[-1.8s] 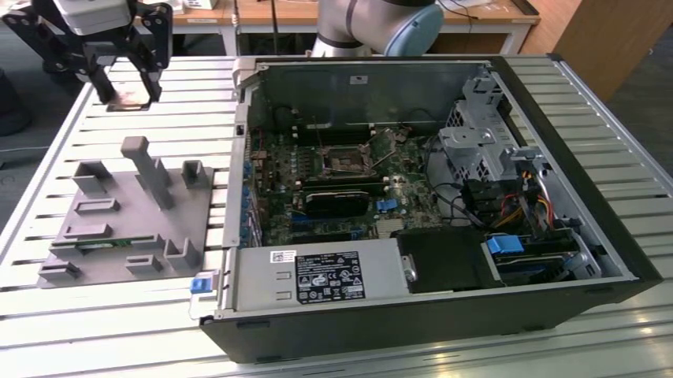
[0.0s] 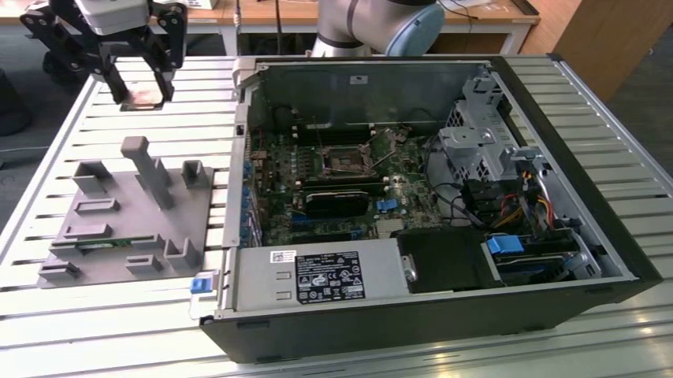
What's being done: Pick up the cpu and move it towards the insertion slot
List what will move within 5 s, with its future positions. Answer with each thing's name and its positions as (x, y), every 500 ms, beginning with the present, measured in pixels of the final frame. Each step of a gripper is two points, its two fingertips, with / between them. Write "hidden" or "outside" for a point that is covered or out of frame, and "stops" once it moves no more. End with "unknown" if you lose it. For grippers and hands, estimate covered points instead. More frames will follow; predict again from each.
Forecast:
square silver CPU: (142, 98) (146, 98) (148, 98) (151, 97) (155, 97) (157, 97) (160, 97) (162, 97) (164, 97) stops
gripper: (166, 94)/(125, 95) (170, 94)/(129, 95) (173, 94)/(132, 95) (176, 94)/(135, 95) (179, 94)/(138, 95) (181, 94)/(140, 95) (183, 94)/(142, 95) (185, 94)/(145, 95) (187, 94)/(147, 95) stops

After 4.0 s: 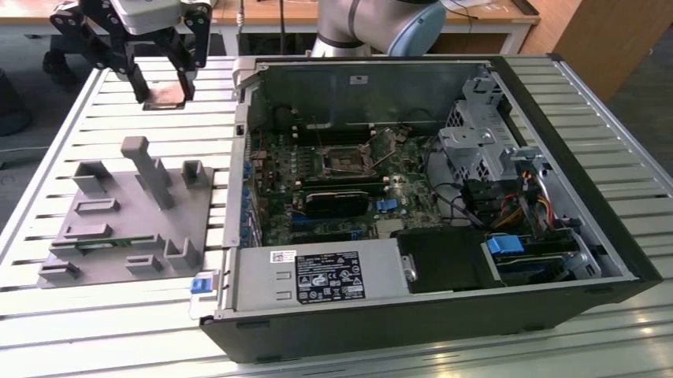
square silver CPU: (164, 97) (166, 96) (168, 96) (170, 96) (172, 96) (174, 96) (177, 96) (179, 96) (186, 95) (191, 95) (197, 94)
gripper: (187, 94)/(147, 95) (189, 94)/(149, 95) (191, 94)/(150, 95) (193, 94)/(152, 95) (195, 94)/(154, 94) (197, 94)/(156, 94) (199, 94)/(159, 94) (203, 94)/(162, 94) (208, 93)/(168, 94) (214, 93)/(174, 94) (220, 93)/(180, 94)

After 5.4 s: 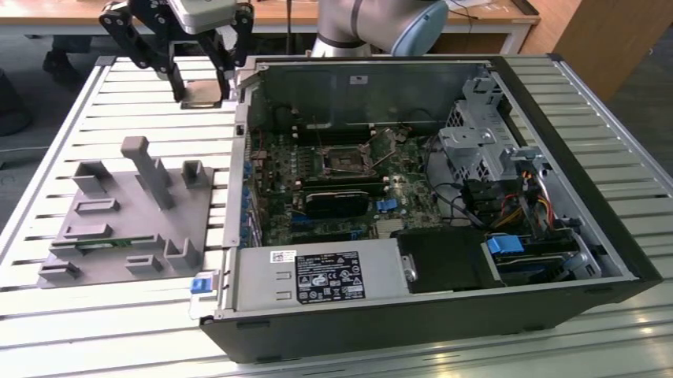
square silver CPU: (202, 94) (206, 94) (212, 94) (218, 94) (223, 93) (226, 93) (230, 93) (233, 93) (238, 93) (243, 92) (249, 92)
gripper: (224, 93)/(185, 94) (229, 93)/(189, 94) (233, 93)/(194, 93) (238, 93)/(199, 93) (243, 93)/(204, 93) (248, 92)/(209, 93) (251, 92)/(212, 93) (255, 92)/(217, 93) (260, 92)/(221, 93) (264, 92)/(225, 92) (269, 91)/(231, 92)

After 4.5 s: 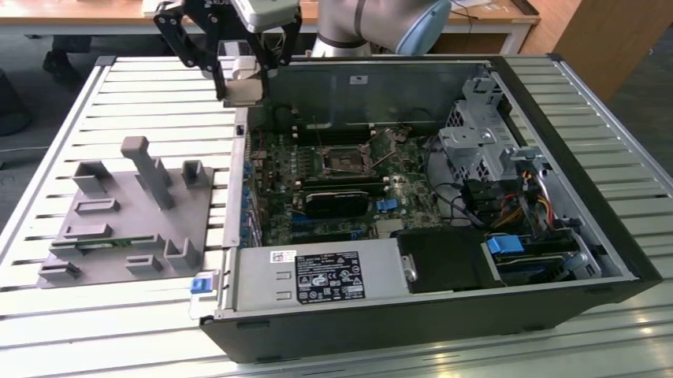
square silver CPU: (243, 92) (249, 92) (254, 92) (260, 91) (264, 91) (269, 91) (274, 91) (280, 91) (285, 90) (289, 89) (295, 88)
gripper: (264, 92)/(225, 92) (269, 91)/(231, 92) (275, 91)/(237, 92) (280, 91)/(242, 91) (285, 90)/(247, 91) (290, 90)/(253, 90) (295, 89)/(257, 90) (299, 89)/(262, 89) (304, 88)/(267, 89) (309, 88)/(272, 88) (314, 87)/(277, 88)

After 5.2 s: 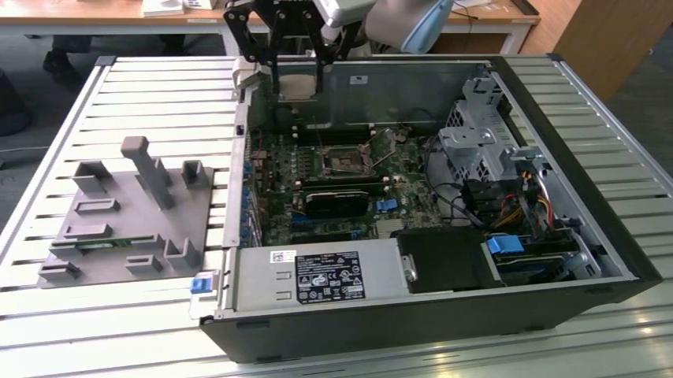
square silver CPU: (298, 88) (303, 88) (307, 87) (314, 85) (319, 85) (324, 83) (328, 82) (332, 81) (337, 80) (343, 79) (347, 78)
gripper: (316, 87)/(279, 88) (321, 86)/(284, 87) (327, 86)/(290, 86) (332, 84)/(296, 85) (337, 83)/(301, 84) (341, 82)/(306, 83) (346, 81)/(310, 82) (350, 80)/(315, 81) (355, 79)/(320, 80) (360, 79)/(326, 79) (366, 78)/(331, 78)

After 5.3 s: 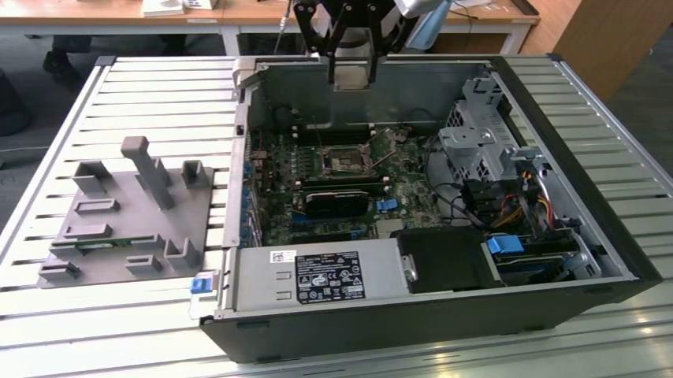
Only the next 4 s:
square silver CPU: (350, 78) (355, 76) (356, 73) (356, 71) (355, 67) (354, 64) (354, 61) (358, 60) (360, 59)
gripper: (368, 78)/(334, 78) (372, 76)/(338, 76) (372, 73)/(339, 74) (372, 71)/(339, 71) (371, 67)/(338, 68) (370, 64)/(337, 64) (369, 60)/(337, 60) (372, 59)/(340, 59) (377, 59)/(346, 60)

